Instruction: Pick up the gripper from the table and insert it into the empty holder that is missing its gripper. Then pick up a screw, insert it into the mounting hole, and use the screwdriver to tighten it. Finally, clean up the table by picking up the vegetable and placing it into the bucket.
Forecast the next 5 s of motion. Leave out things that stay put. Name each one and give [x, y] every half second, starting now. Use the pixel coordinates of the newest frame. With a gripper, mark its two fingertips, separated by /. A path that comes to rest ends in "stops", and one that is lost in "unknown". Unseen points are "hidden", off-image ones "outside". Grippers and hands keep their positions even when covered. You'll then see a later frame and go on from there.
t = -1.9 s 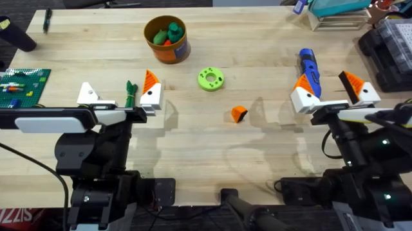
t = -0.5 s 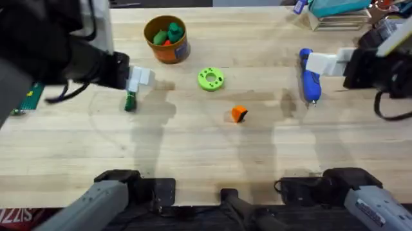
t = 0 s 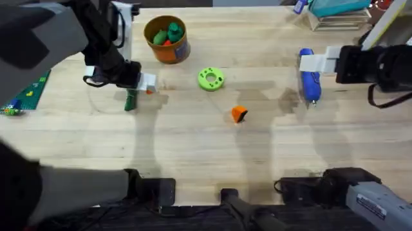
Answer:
left gripper: [104, 82]/[151, 93] [118, 87]/[142, 97] [106, 87]/[153, 98] [111, 60]/[164, 69] [127, 45]/[182, 54] [143, 76]/[193, 94] [151, 84]/[200, 109] [153, 83]/[202, 110] [152, 81]/[203, 112] stops
right gripper: [301, 70]/[342, 71] [301, 69]/[342, 70] [301, 71]/[342, 72] [301, 71]/[342, 72] [301, 71]/[342, 72] [301, 71]/[342, 72] [301, 71]/[342, 72] [301, 71]/[342, 72] [299, 71]/[340, 71] [268, 78]/[309, 72] [248, 94]/[287, 79]

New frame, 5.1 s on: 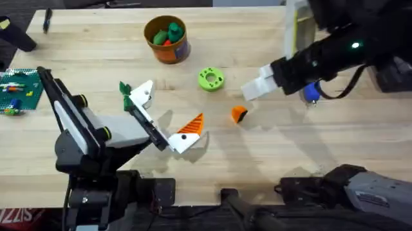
orange gripper fingertip with black pad: [239, 114] [239, 114] [239, 114] [238, 115] [238, 113] [235, 96] [211, 77] [202, 95] [194, 109] [189, 108] [184, 106]
left gripper: [152, 80]/[203, 113] [152, 80]/[203, 113] [152, 80]/[203, 113] [152, 80]/[203, 113] [152, 80]/[203, 113] [155, 82]/[204, 116] [165, 88]/[210, 130] [168, 91]/[211, 133] stops
right gripper: [245, 98]/[283, 81] [226, 120]/[258, 99] [226, 122]/[254, 105] [231, 119]/[246, 109] [236, 114]/[242, 110] [235, 96]/[241, 95] [212, 72]/[219, 80] [206, 90]/[211, 98] [200, 104]/[204, 111] [195, 103]/[199, 110] [190, 101]/[194, 108]

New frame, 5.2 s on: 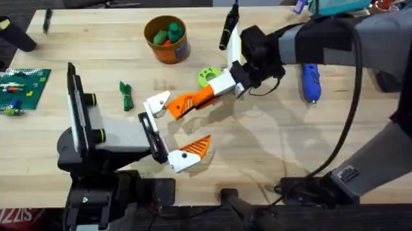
orange gripper fingertip with black pad: [182, 106] [180, 104] [180, 104] [179, 103] [178, 103] [176, 105] [174, 106] [171, 105] [164, 99] [159, 96] [159, 95]
left gripper: [169, 92]/[210, 135] [167, 90]/[210, 132] [167, 90]/[210, 132] [167, 90]/[209, 132] [169, 91]/[210, 133] [169, 91]/[210, 134] [170, 92]/[211, 135] [168, 91]/[210, 132] [159, 86]/[205, 120] [153, 83]/[202, 113] [154, 83]/[202, 113]
right gripper: [188, 101]/[192, 108] [185, 99]/[190, 106] [185, 99]/[189, 106] [183, 98]/[188, 105] [183, 97]/[187, 104] [180, 99]/[185, 107] [178, 100]/[183, 107] [174, 99]/[179, 106] [165, 92]/[170, 100] [160, 89]/[165, 96] [160, 88]/[165, 95]

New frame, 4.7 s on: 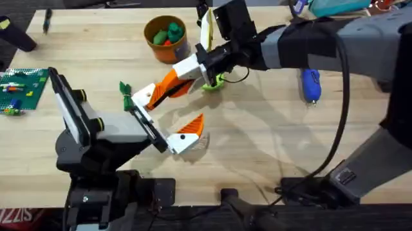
orange gripper fingertip with black pad: [159, 95] [159, 95] [156, 93] [155, 92] [153, 91] [151, 90] [157, 91] stops
left gripper: [154, 83]/[203, 114] [154, 83]/[202, 113] [151, 82]/[200, 109] [148, 81]/[199, 107] [146, 81]/[197, 105] [144, 80]/[196, 103] [167, 83]/[199, 108] [176, 84]/[201, 110] stops
right gripper: [160, 88]/[165, 95] [160, 88]/[165, 95] [158, 86]/[162, 93] [156, 85]/[160, 93] [153, 84]/[158, 92] [151, 83]/[156, 92] [159, 70]/[172, 84] [180, 71]/[202, 76] [209, 82]/[240, 68] [214, 103]/[244, 88] [213, 94]/[242, 88]

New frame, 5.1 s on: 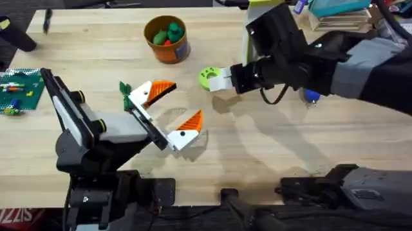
right gripper: [212, 90]/[242, 86] [212, 95]/[232, 81] [214, 92]/[227, 80] [216, 88]/[224, 79] [215, 89]/[225, 79] [215, 89]/[224, 79] [215, 89]/[224, 78] [215, 88]/[224, 78] [216, 87]/[223, 79] [217, 84]/[221, 80] [218, 83]/[221, 79]

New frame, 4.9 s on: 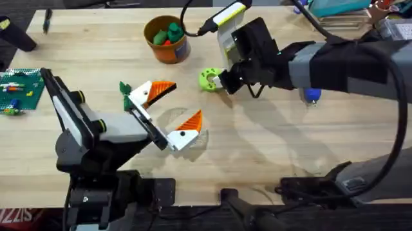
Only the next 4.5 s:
right gripper: [218, 83]/[221, 80] [218, 82]/[221, 79] [216, 73]/[220, 71] [212, 53]/[215, 50] [185, 40]/[188, 37] [152, 47]/[155, 44] [131, 71]/[134, 68] [126, 78]/[129, 75] [128, 81]/[130, 78] [129, 85]/[132, 82]

